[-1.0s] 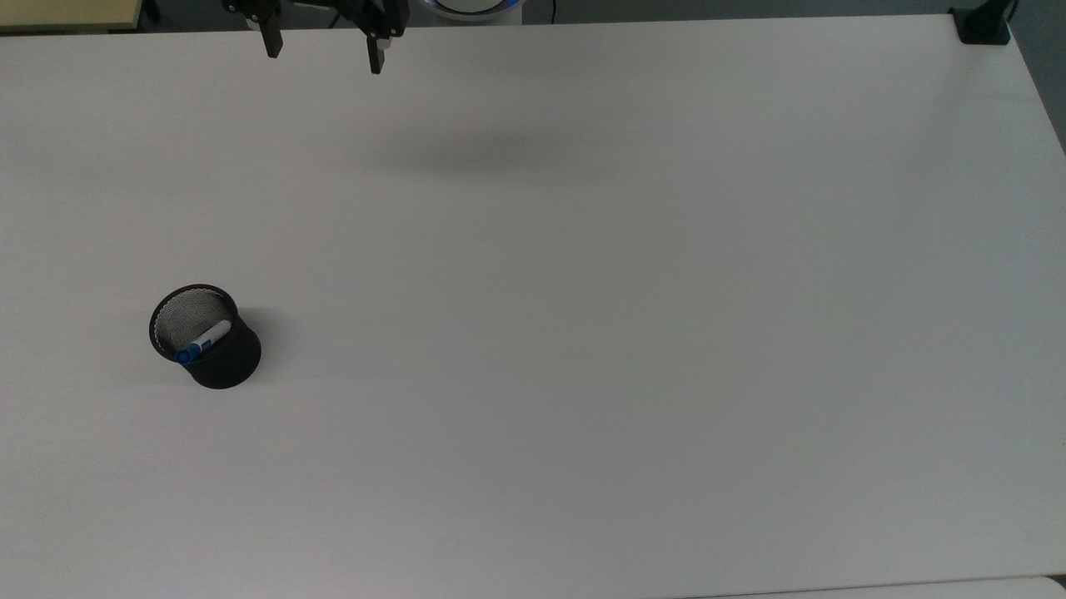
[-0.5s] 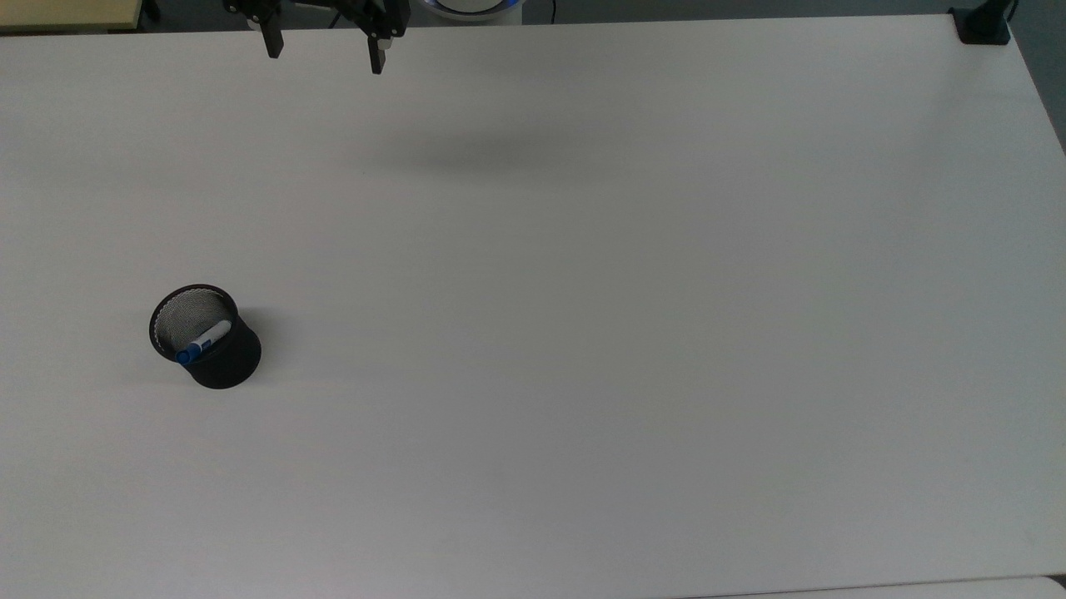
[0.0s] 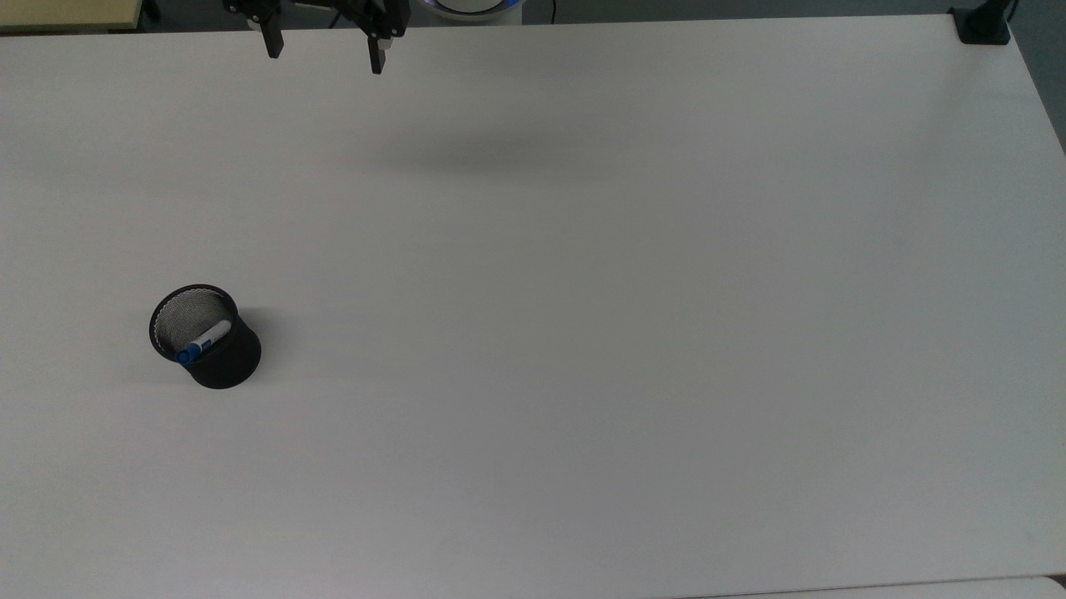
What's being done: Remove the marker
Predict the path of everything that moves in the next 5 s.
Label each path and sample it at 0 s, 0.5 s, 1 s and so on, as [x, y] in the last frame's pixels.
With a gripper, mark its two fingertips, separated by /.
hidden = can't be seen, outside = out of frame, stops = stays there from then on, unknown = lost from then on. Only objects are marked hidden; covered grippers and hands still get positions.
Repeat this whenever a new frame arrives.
white marker with blue cap: [205, 341] [205, 341] [205, 341] [205, 341] [205, 341] [205, 341] [210, 341] [147, 301] [213, 204] [365, 228] [428, 255]
gripper: [280, 53]/[374, 67] [258, 67]/[353, 73] [179, 189]/[273, 194] [141, 281]/[233, 297] [158, 336]/[243, 353] [175, 356]/[225, 365] [184, 366]/[200, 370] [108, 326]/[126, 331] [174, 216]/[193, 220] [369, 274]/[384, 275] [423, 300]/[437, 301]

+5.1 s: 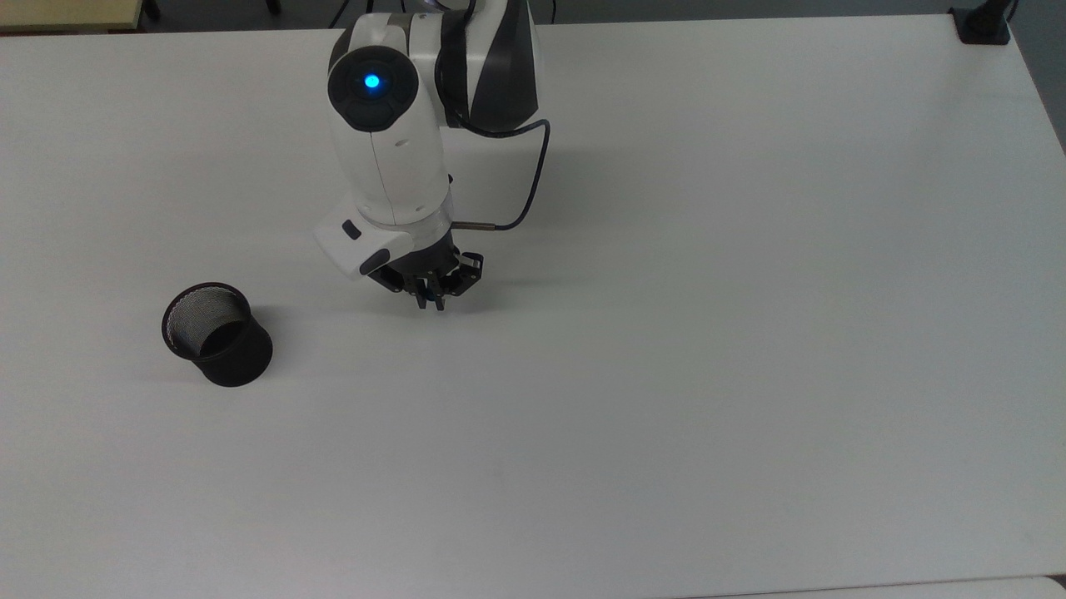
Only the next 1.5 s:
gripper: [424, 302]/[438, 303] [421, 310]/[452, 312] [391, 294]/[467, 302] [363, 159]/[450, 172]

